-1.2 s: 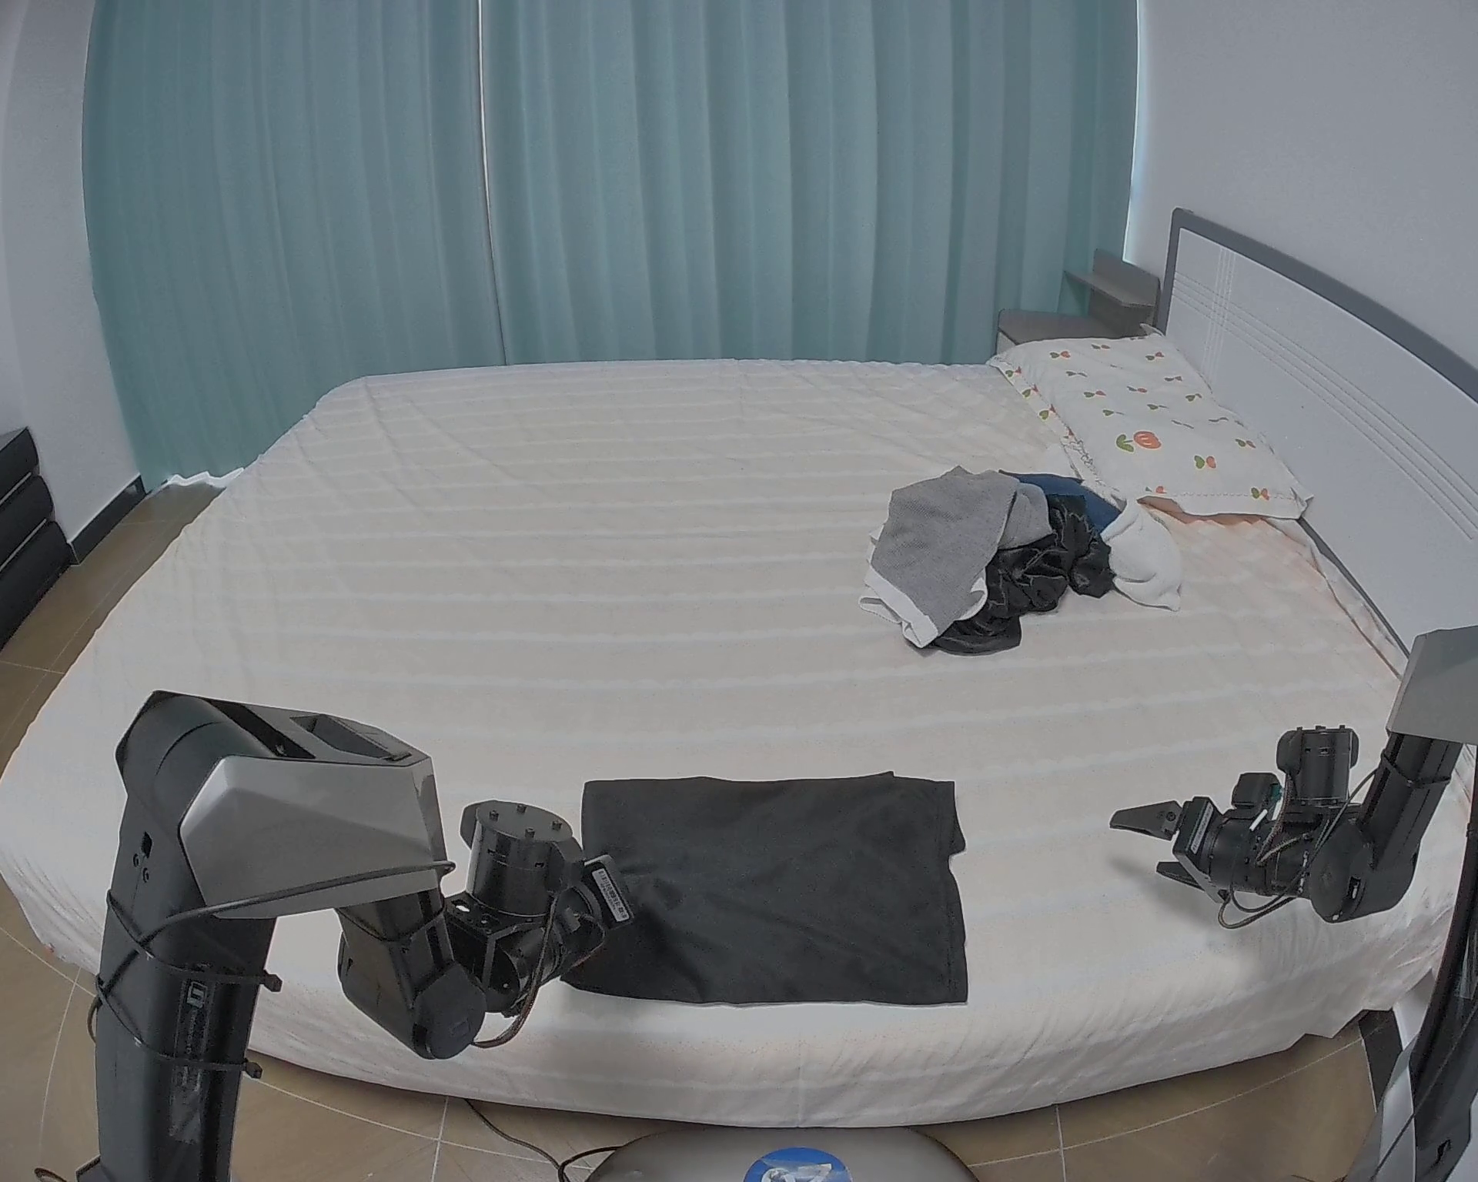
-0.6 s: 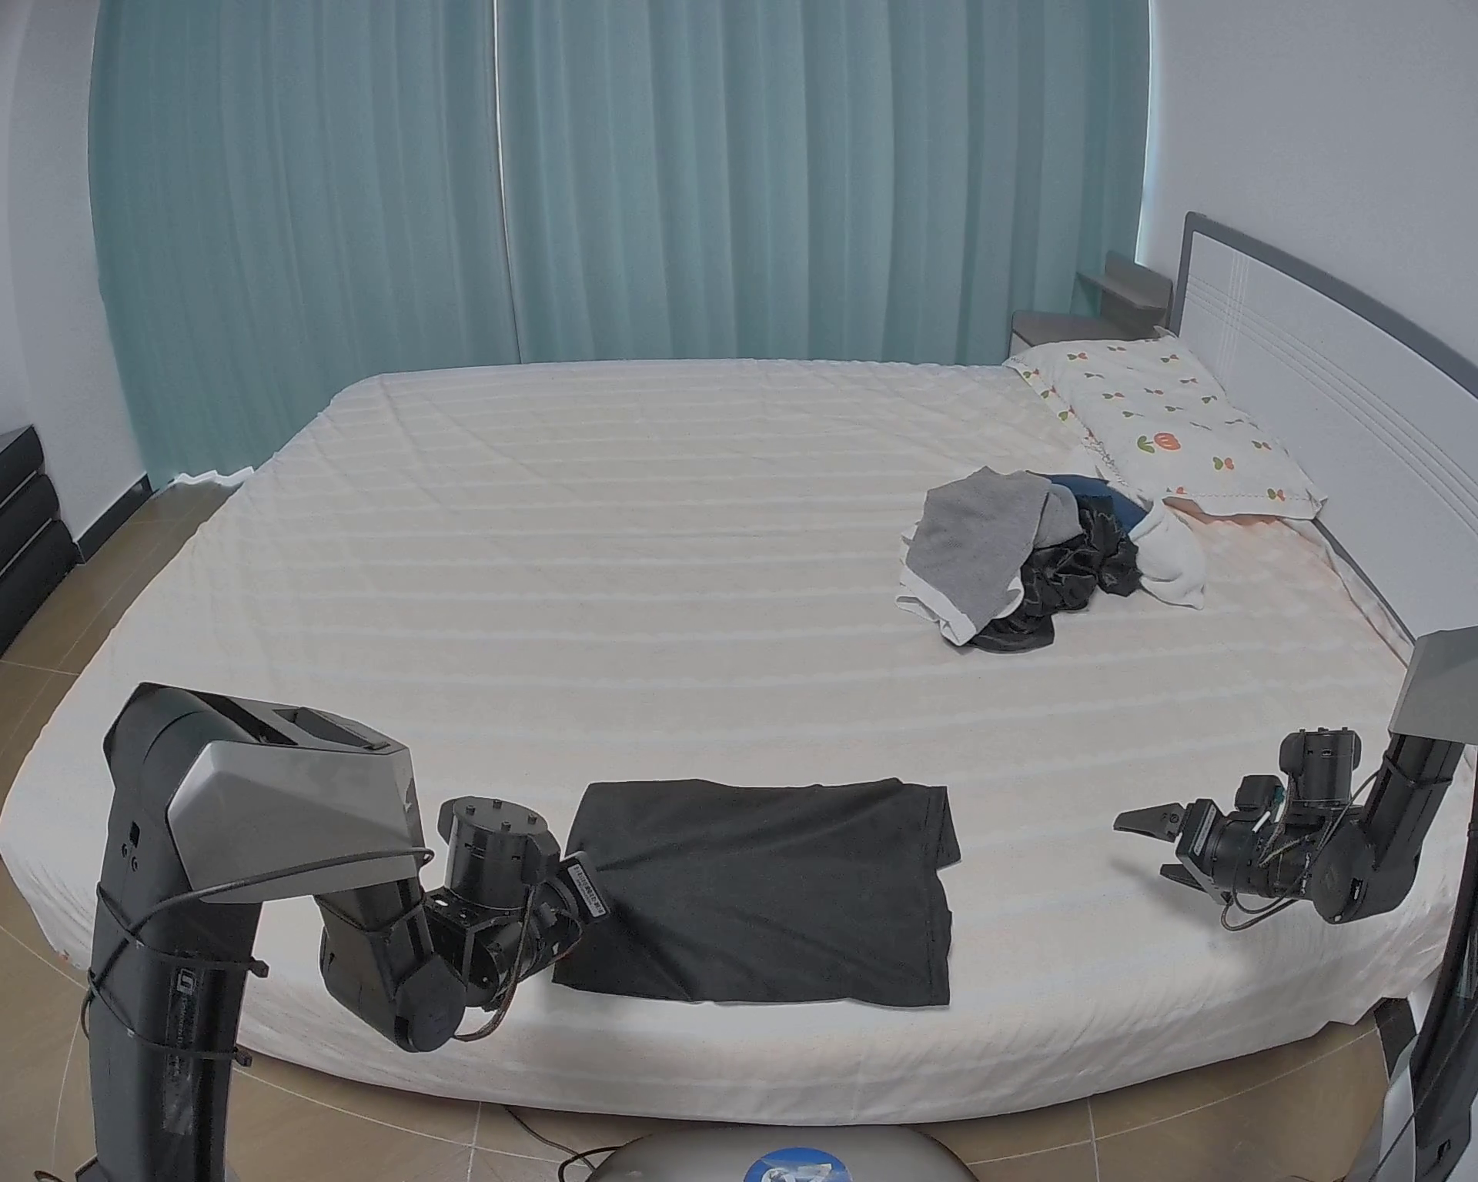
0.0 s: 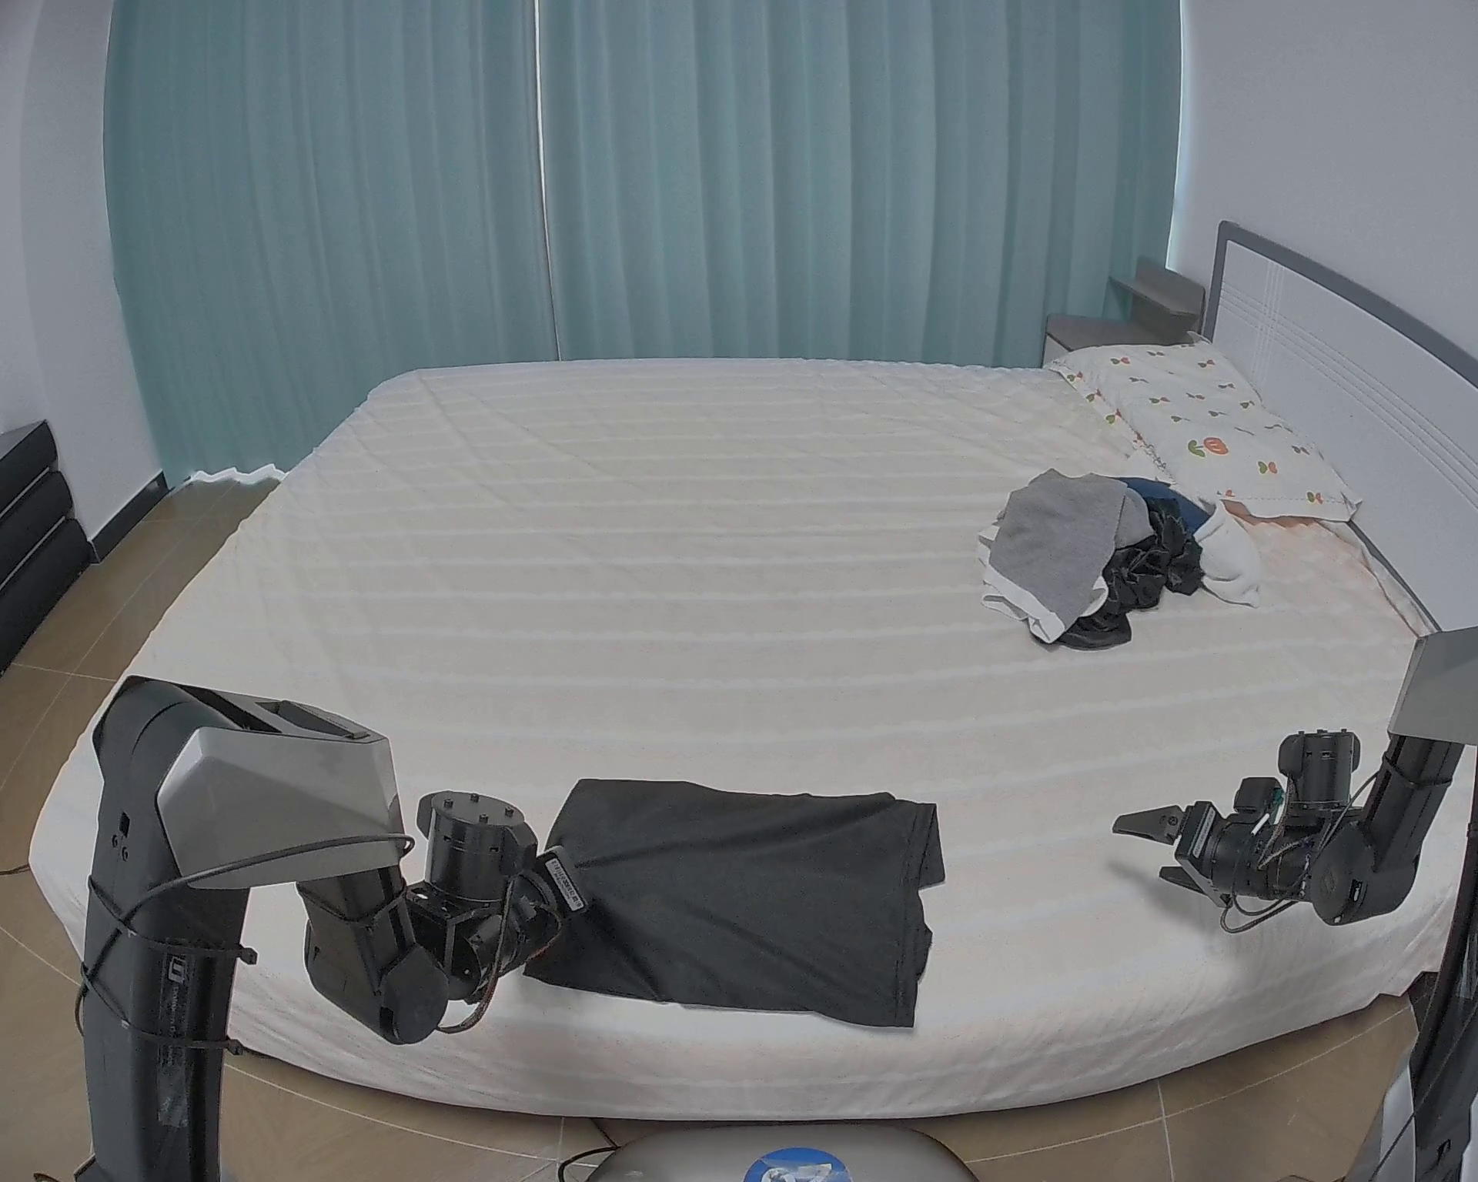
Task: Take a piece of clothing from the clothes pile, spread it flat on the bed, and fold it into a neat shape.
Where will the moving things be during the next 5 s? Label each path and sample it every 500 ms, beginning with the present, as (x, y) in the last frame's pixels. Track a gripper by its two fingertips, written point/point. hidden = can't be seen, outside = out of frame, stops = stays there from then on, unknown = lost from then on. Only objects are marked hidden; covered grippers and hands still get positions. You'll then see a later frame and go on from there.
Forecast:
robot's left gripper: (550, 869)/(557, 866) (541, 869)/(547, 866) (541, 878)/(547, 876) (512, 903)/(574, 874) (450, 860)/(533, 812) (371, 807)/(459, 757) (213, 789)/(304, 753) (100, 900)/(192, 918) (19, 931)/(108, 956) (11, 944)/(103, 978) (65, 976)/(171, 1037)
robot's right gripper: (1120, 818)/(1165, 864) (1121, 818)/(1166, 864) (1120, 819)/(1166, 865) (1121, 818)/(1166, 864) (1128, 773)/(1174, 820) (1186, 702)/(1237, 748) (1308, 721)/(1361, 737) (1328, 929)/(1379, 893) (1336, 1128)/(1391, 1018) (1412, 996)/outside (1435, 975)/outside

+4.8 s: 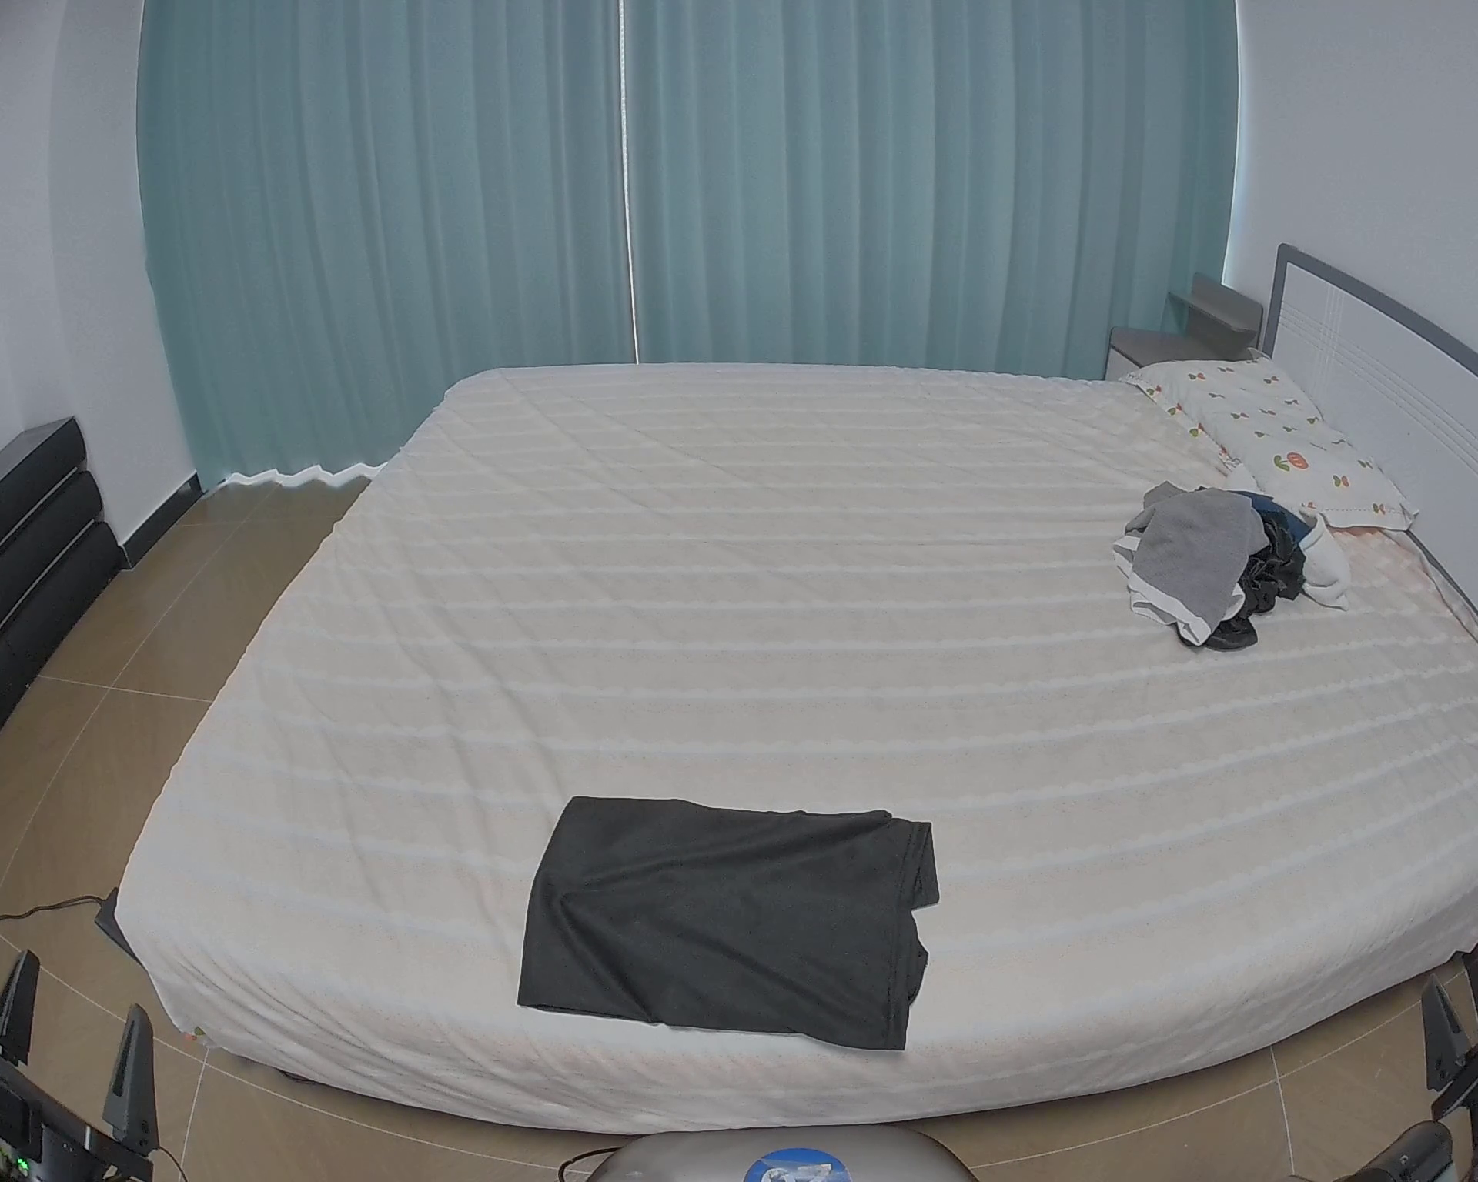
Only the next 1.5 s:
robot's left gripper: (35, 955)/(138, 1008) (79, 987)/(187, 1052) stops
robot's right gripper: (1437, 970)/outside (1426, 961)/outside (1382, 1000)/(1460, 947) (1385, 997)/(1463, 943)

